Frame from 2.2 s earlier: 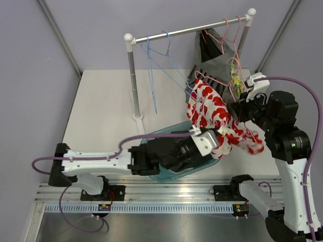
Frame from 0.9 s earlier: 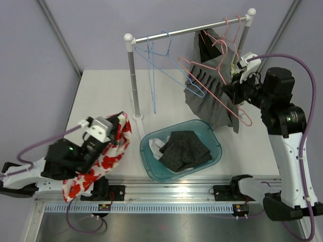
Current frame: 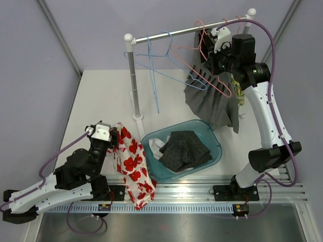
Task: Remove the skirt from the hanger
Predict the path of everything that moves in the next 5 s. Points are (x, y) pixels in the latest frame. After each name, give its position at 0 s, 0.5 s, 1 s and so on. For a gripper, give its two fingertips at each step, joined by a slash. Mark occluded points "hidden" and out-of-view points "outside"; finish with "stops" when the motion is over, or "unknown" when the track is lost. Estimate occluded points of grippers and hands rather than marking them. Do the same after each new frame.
white skirt with red flowers: (132, 164) (133, 169) (132, 169) (132, 169) (132, 169) (130, 149) (158, 116) (178, 151) (178, 154) stops
left gripper: (116, 128)/(118, 131) (107, 126)/(128, 127) (102, 123)/(122, 130) (100, 127)/(120, 133) (92, 132)/(111, 135) (92, 132)/(110, 135) (90, 129)/(108, 132) (94, 126)/(113, 130) (104, 124)/(123, 129) (110, 124)/(130, 131) (113, 125)/(133, 132)
right gripper: (204, 64)/(205, 67) (205, 65)/(208, 74) (199, 99)/(214, 110) (150, 140)/(160, 151) (135, 144)/(139, 148) (128, 110)/(130, 113) (168, 97)/(169, 99) (185, 131)/(186, 133) (180, 136)/(182, 139) (184, 135)/(189, 141) (202, 113)/(212, 125)

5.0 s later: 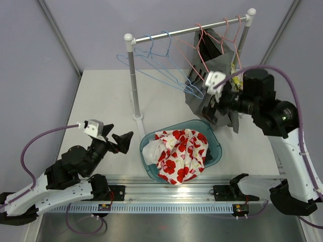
gray pleated skirt: (213, 83) (213, 83) (213, 83) (214, 81) (216, 73) (218, 83) (227, 101) (242, 133) (245, 143) (244, 145) (240, 144)
lemon print skirt: (225, 74) (225, 74) (225, 74) (226, 74) (226, 73) (227, 73) (220, 73) stops
pink wire hanger: (221, 52) (221, 52) (221, 52) (222, 50) (223, 41) (223, 53) (227, 68) (236, 102) (237, 112) (237, 114) (231, 115)
left gripper: (113, 125)/(133, 133) (117, 126)/(136, 134) (120, 128)/(138, 136) (119, 128)/(138, 136) (121, 128)/(140, 136) (123, 128)/(141, 137) (134, 125)/(151, 137) (170, 106)/(187, 123) (206, 96)/(218, 109) (211, 94)/(213, 97) (201, 93)/(202, 95)
right gripper: (203, 111)/(214, 124) (213, 40)/(215, 64) (216, 34)/(218, 57) (220, 40)/(221, 47) (224, 40)/(225, 44) (224, 50)/(224, 54) (232, 71)/(232, 74) (244, 114)/(245, 117) (247, 131)/(248, 134) (247, 134)/(248, 137) (245, 137)/(246, 140)

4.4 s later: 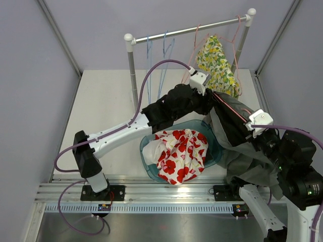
gray pleated skirt: (244, 145) (241, 144) (240, 146) (240, 151) (237, 151) (234, 149) (231, 152) (230, 156) (231, 157) stops
pink wire hanger: (193, 62) (193, 62) (194, 61) (195, 60) (194, 62) (196, 64) (198, 63) stops
pink wire hanger: (237, 114) (231, 115) (230, 113) (232, 110) (215, 123) (206, 128) (196, 129) (171, 135) (177, 144) (193, 146) (193, 140)
left gripper: (212, 94)/(214, 97) (202, 93)/(203, 96) (195, 91)/(200, 98) (193, 89)/(205, 104) (192, 105)/(197, 125) (202, 120)/(203, 132) (186, 128)/(186, 130) (145, 132)/(145, 134) (149, 139)/(149, 141) (166, 135)/(166, 138) (169, 134)/(169, 137)
right gripper: (247, 134)/(248, 137) (245, 137)/(246, 140) (243, 134)/(244, 137) (242, 126)/(243, 129) (225, 128)/(225, 131) (218, 129)/(218, 131) (217, 124)/(214, 134) (225, 111)/(214, 143) (213, 118)/(212, 146) (203, 129)/(208, 150) (210, 118)/(214, 145)

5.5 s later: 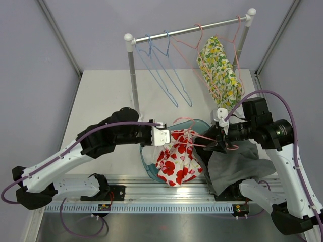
gray pleated skirt: (231, 158) (231, 158) (231, 156) (231, 156) (229, 156) (228, 156) (229, 156) (230, 156) (230, 157) (225, 145) (214, 142)
pink wire hanger: (197, 137) (202, 134) (219, 102) (218, 83) (201, 62) (186, 58) (179, 61) (178, 62) (180, 62) (182, 63) (180, 64)
left gripper: (171, 132)/(171, 135) (163, 117)/(167, 142) (130, 113)/(144, 138) (135, 126)/(148, 146) (137, 131)/(150, 149) (136, 134)/(149, 151) (136, 134)/(149, 151) (136, 134)/(149, 151) (139, 134)/(151, 151) (162, 119)/(170, 144) (181, 113)/(184, 131)
right gripper: (202, 135)/(204, 149) (211, 140)/(212, 144) (234, 124)/(234, 126) (227, 97)/(228, 99) (208, 77)/(209, 80) (195, 75)/(196, 77) (200, 77)/(208, 96) (212, 129)/(224, 145) (210, 127)/(215, 134) (218, 120)/(221, 124) (221, 105)/(220, 120)

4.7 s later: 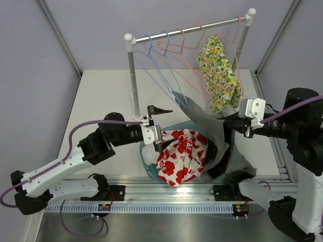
gray pleated skirt: (221, 141) (210, 143) (187, 140) (169, 137) (182, 151) (180, 154) (177, 149) stops
pink wire hanger: (199, 60) (197, 62) (195, 63) stops
pink wire hanger: (183, 63) (178, 65) (176, 65) (178, 64) (179, 66) (180, 67) (182, 66) (181, 66) (178, 67) stops
left gripper: (173, 111)/(178, 139) (185, 115)/(187, 127) (178, 117)/(178, 120) (169, 121)/(169, 124) (192, 134)/(192, 137) (189, 141)/(187, 143) (186, 133)/(184, 138) (176, 121)/(178, 133) (154, 124)/(166, 137) (139, 126)/(153, 141) (142, 120)/(157, 137)
right gripper: (218, 118)/(222, 122) (223, 98)/(219, 118) (229, 90)/(226, 117) (234, 98)/(239, 119) (235, 98)/(237, 121) (236, 99)/(237, 122) (236, 98)/(237, 121) (234, 90)/(236, 110) (230, 74)/(236, 86) (228, 65)/(230, 71) (233, 64)/(235, 69)

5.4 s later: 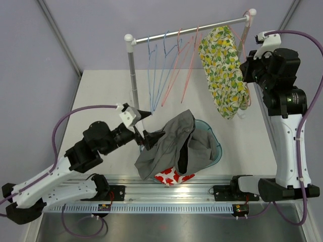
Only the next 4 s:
lemon print skirt: (224, 72) (221, 91) (222, 99) (225, 108) (225, 122) (196, 120) (157, 123) (124, 139) (126, 147)
pink wire hanger: (239, 56) (237, 78) (238, 89) (243, 94) (246, 97) (250, 101) (250, 102) (233, 96) (231, 63)
left gripper: (151, 113)/(165, 133) (201, 114)/(209, 131) (231, 121)/(233, 127) (228, 117)/(229, 120) (212, 107)/(213, 110) (175, 84)/(175, 91) (146, 75)/(145, 83) (107, 102)/(108, 105) (108, 118)/(122, 132)
right gripper: (241, 67)/(242, 71) (238, 86)/(240, 89) (239, 97)/(240, 100) (244, 101)/(245, 104) (247, 105)/(248, 109) (249, 107)/(249, 111) (248, 108)/(249, 112) (235, 103)/(236, 106) (232, 72)/(233, 74)

